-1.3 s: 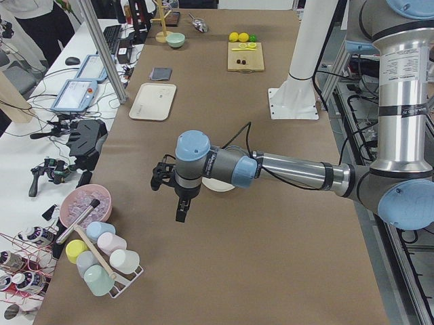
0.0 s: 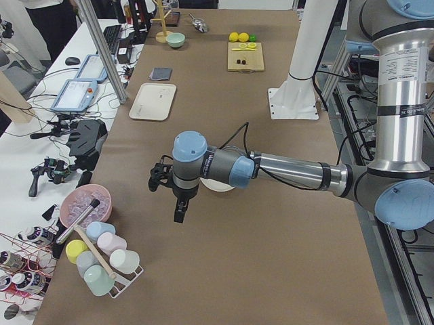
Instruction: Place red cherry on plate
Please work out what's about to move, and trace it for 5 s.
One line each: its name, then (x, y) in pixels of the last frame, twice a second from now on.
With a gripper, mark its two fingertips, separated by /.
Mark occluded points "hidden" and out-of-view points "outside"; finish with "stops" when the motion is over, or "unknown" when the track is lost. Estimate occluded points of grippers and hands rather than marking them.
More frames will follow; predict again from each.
robot's left gripper: (180, 220)/(187, 197) (181, 221)/(187, 198) (180, 220)/(186, 198) (180, 220)/(186, 197) (180, 220)/(187, 198) (181, 221)/(187, 198) (181, 221)/(188, 199) (182, 221)/(188, 199) (180, 211)/(187, 189) (187, 190)/(193, 169) (200, 186)/(208, 167)

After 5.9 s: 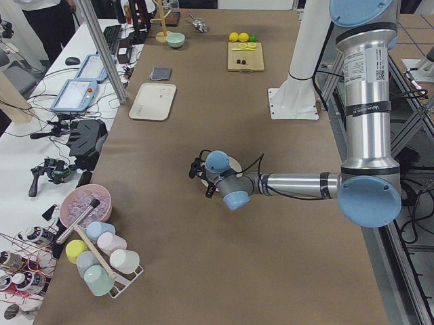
round cream plate: (221, 172) (222, 171) (220, 168) (217, 164) (208, 145) (195, 109) (206, 104) (216, 99) stops
robot's left gripper: (211, 193)/(217, 178) (210, 193)/(215, 179) (212, 188)/(213, 184) (211, 184)/(211, 184) (196, 162)/(197, 161) (190, 123)/(190, 123) (210, 108)/(210, 107) (220, 110)/(220, 109) (219, 111)/(219, 110) (214, 114)/(214, 102) (196, 118)/(198, 104)
robot's right gripper: (217, 2)/outside (217, 2)/outside (216, 2)/outside (216, 2)/outside (217, 2)/outside (217, 2)/outside (217, 2)/outside (216, 2)/outside (216, 2)/outside (213, 4)/outside (213, 13)/(215, 8)

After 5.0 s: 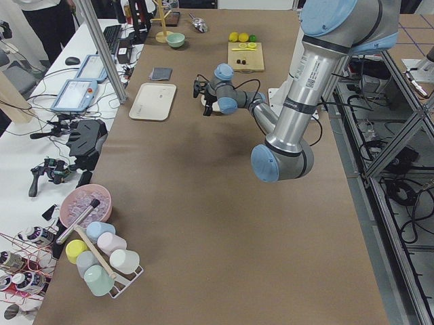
dark red cherry: (244, 62) (244, 62) (244, 62) (244, 62) (244, 62) (244, 62) (244, 61) (241, 59) (236, 62) (230, 75) (225, 89)
dark red cherry: (239, 62) (239, 62) (239, 62) (239, 62) (239, 62) (239, 62) (238, 61) (235, 58) (230, 61) (224, 75) (219, 88)
robot's left gripper: (195, 119)/(197, 105) (184, 126)/(187, 112) (184, 134)/(188, 120) (183, 136)/(187, 122) (183, 138)/(187, 125) stops
robot's right gripper: (213, 14)/(215, 9) (217, 31)/(220, 26) (229, 46)/(232, 41) (237, 57)/(239, 51) (238, 63)/(241, 56) (240, 64)/(242, 58) (243, 63)/(244, 59) (240, 59)/(241, 59) (233, 58)/(233, 58) (221, 74)/(221, 74) (220, 92)/(221, 91)

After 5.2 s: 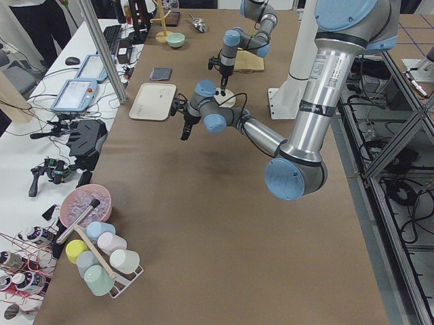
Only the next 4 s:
robot's left gripper: (183, 140)/(186, 126) (183, 140)/(186, 126) (181, 140)/(185, 127) (178, 153)/(185, 139) (163, 182)/(174, 165) (168, 220)/(176, 198) (171, 227)/(178, 204) stops
robot's right gripper: (223, 95)/(223, 94) (225, 101)/(225, 100) (219, 94)/(221, 88) (204, 64)/(208, 57) (202, 29)/(202, 22) (208, 9)/(208, 2) (209, 6)/(210, 1) stops

